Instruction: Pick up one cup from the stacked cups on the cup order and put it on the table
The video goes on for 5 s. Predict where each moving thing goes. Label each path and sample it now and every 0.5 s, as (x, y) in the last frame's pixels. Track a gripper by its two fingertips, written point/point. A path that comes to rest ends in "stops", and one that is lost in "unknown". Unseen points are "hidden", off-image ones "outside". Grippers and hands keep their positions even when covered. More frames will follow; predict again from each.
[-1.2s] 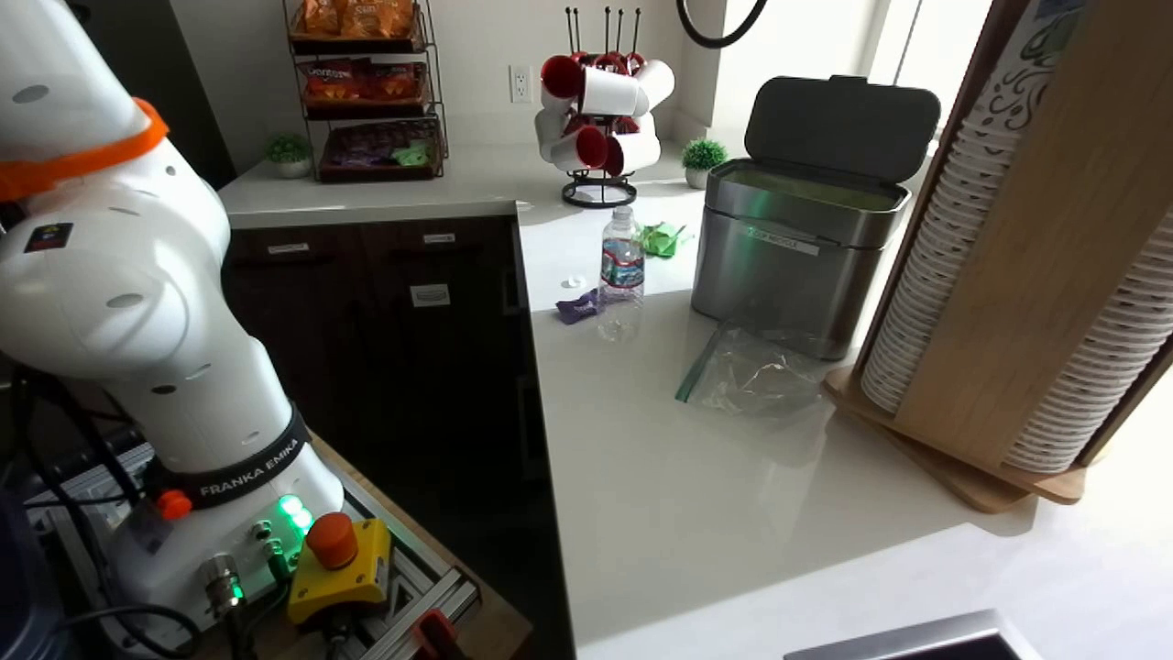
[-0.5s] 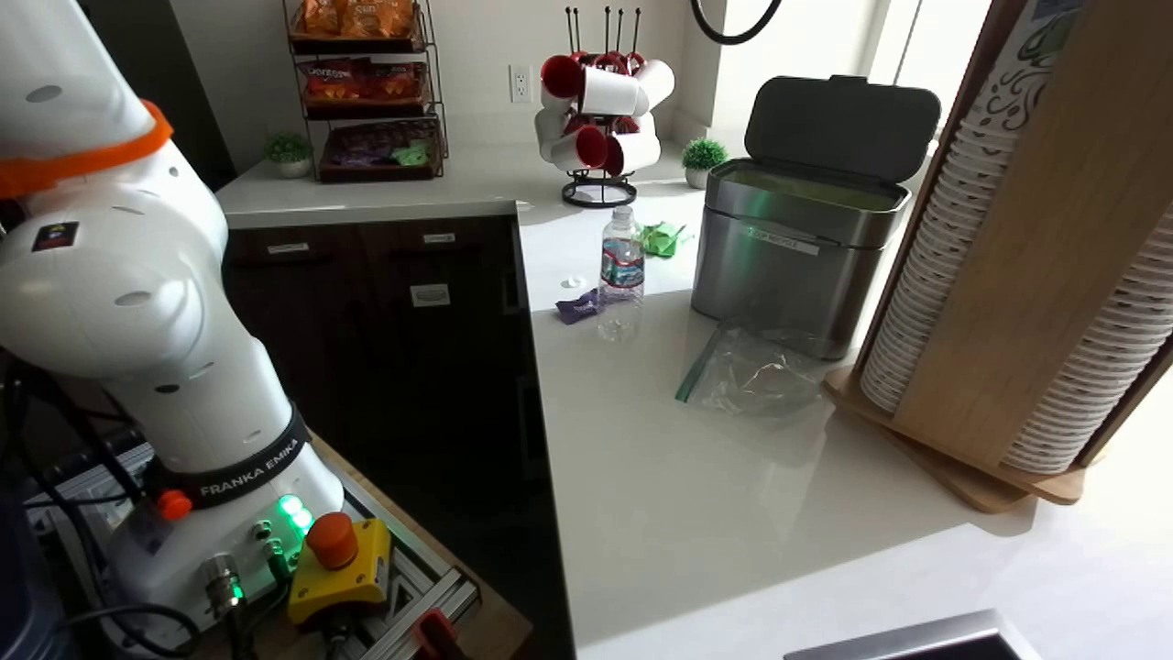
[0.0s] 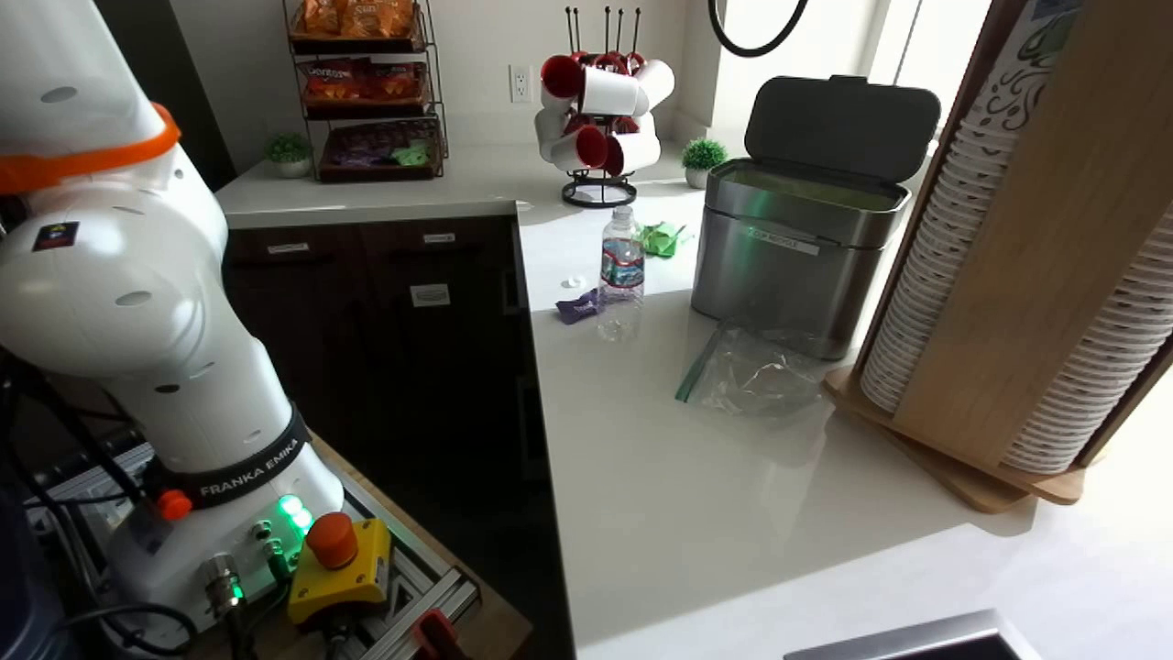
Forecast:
patterned paper cup: (1034, 61) (1034, 61) (1038, 44) (1043, 25) (1048, 7) hidden hidden hidden hidden hidden hidden

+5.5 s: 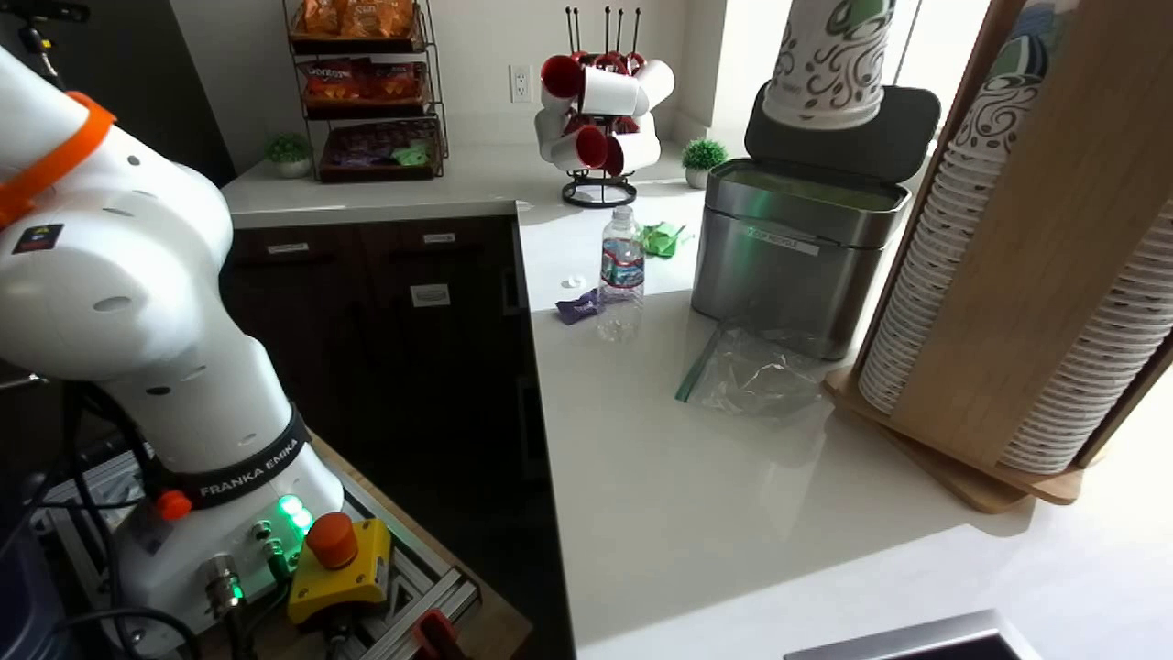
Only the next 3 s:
patterned paper cup: (834, 44) (762, 205) (745, 334) (709, 403) (702, 425) stops
gripper: outside (775, 144)/(776, 141) (748, 291)/(749, 288) (711, 364)/(714, 359) (700, 377)/(731, 332) (640, 352)/(683, 277) (601, 389)/(626, 301)

